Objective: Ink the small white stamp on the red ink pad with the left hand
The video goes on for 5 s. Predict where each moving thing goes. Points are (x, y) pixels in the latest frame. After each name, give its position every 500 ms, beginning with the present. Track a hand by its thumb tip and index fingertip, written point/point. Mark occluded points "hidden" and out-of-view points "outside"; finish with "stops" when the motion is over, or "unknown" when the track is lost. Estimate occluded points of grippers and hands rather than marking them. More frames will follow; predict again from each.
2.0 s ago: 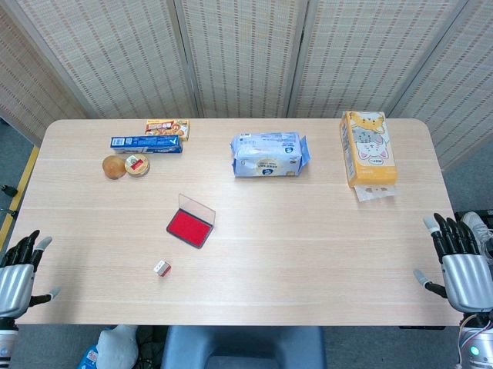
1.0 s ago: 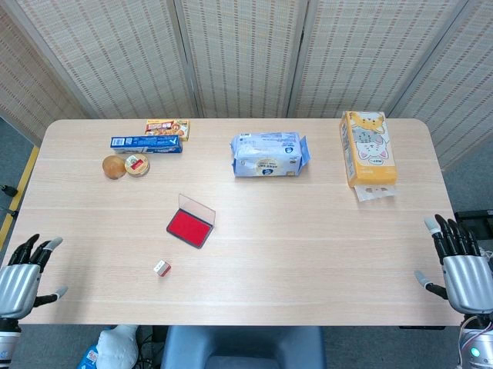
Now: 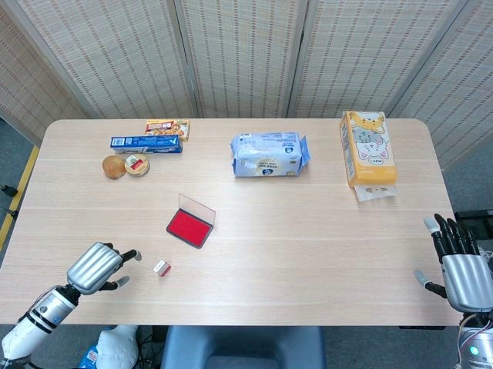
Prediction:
small white stamp: (162, 268) (162, 268) (162, 268) (162, 268) (162, 268) (162, 268) (161, 269) (160, 270) (154, 262) (164, 247) (174, 236)
left robot hand: (128, 278)/(139, 258) (136, 276)/(150, 258) (145, 275)/(162, 256) (152, 276)/(169, 257) (154, 277)/(169, 259) (154, 277)/(168, 261) (155, 277)/(167, 262) (154, 277)/(166, 263) (147, 269)/(156, 253) (158, 253)/(166, 238) (169, 242)/(179, 228)
right robot hand: (416, 271)/(426, 219) (417, 271)/(427, 219) (418, 272)/(429, 219) (422, 273)/(435, 219) (429, 273)/(447, 219) (437, 274)/(460, 219) (443, 274)/(468, 220) (448, 275)/(477, 221) (451, 274)/(483, 221) (449, 278)/(479, 224) (454, 281)/(488, 227)

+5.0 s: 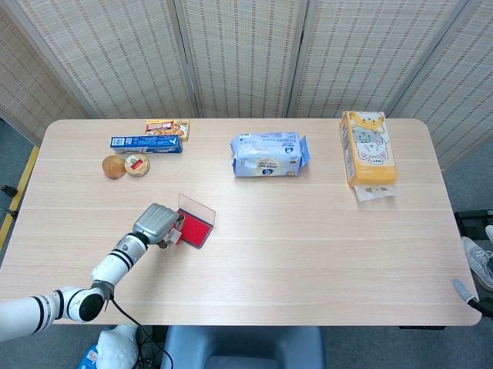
small white stamp: (174, 236) (180, 224) (183, 226) (181, 228) (176, 234) (166, 250) (161, 260) (162, 264) stops
left robot hand: (169, 242)/(179, 228) (176, 232)/(186, 217) (179, 233)/(189, 218) (177, 235)/(187, 220) (171, 242)/(181, 226) (161, 258)/(170, 241) (156, 267)/(165, 251) (155, 271)/(165, 256) (156, 273)/(165, 259) (156, 273)/(164, 257) (152, 273)/(164, 250)
right robot hand: (454, 281)/(488, 227) (458, 282)/(491, 229) (460, 283)/(491, 230) (463, 283)/(491, 231) (466, 283)/(491, 231) (460, 282)/(491, 229) (457, 281)/(491, 228) (453, 281)/(487, 227) stops

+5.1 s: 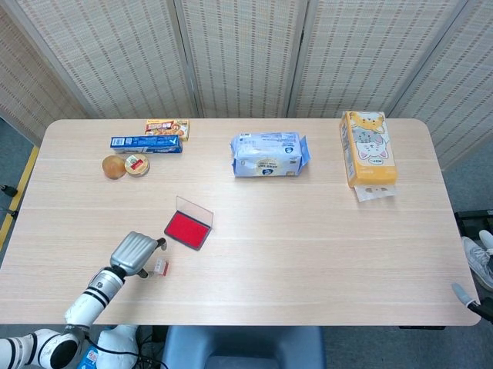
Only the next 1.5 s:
left robot hand: (152, 273)/(164, 248) (109, 275)/(113, 227) (61, 284)/(48, 233) (54, 283)/(39, 234)
right robot hand: (454, 284)/(481, 231) (448, 281)/(478, 227) (438, 276)/(461, 222) (434, 274)/(454, 219)

